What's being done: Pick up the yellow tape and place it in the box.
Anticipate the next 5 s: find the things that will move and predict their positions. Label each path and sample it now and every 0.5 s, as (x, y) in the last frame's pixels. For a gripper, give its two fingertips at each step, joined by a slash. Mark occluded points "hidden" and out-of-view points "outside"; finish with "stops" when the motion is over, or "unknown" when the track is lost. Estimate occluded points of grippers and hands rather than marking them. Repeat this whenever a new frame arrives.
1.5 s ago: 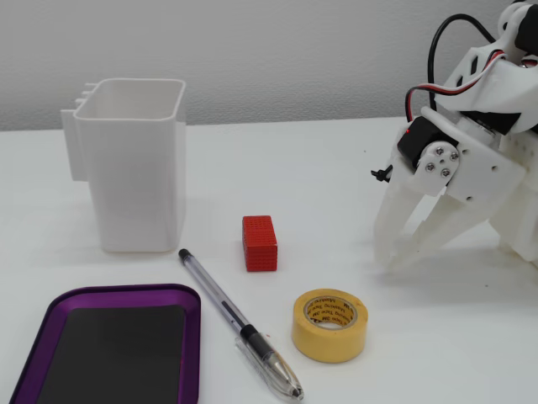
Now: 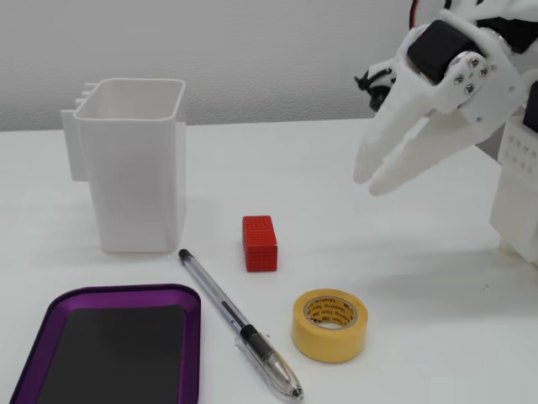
yellow tape roll: (330, 326) (330, 326) (330, 326) (338, 325) (326, 304) (189, 238) (109, 303) (124, 334) (127, 340) stops
white robot gripper: (359, 180)/(374, 193) (350, 254)/(376, 254) (342, 315)/(377, 306) (349, 323)/(378, 313) (338, 310)/(361, 304) (203, 245)/(227, 262) (119, 294)/(153, 306) (107, 277)/(175, 280) outside (336, 205)/(386, 225) (340, 263)/(386, 288)

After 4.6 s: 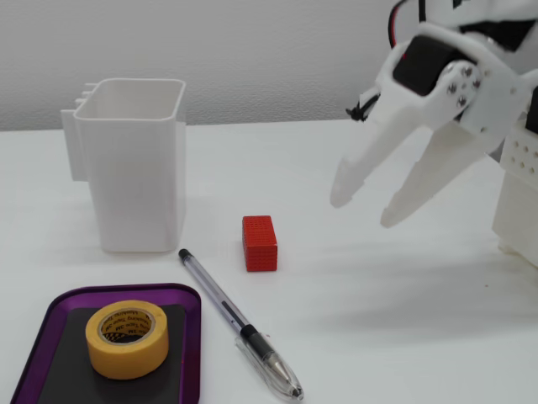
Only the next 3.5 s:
white robot gripper: (336, 205)/(386, 225) (339, 261)/(384, 286) (348, 260)/(379, 279) (368, 268)/(378, 279) stops

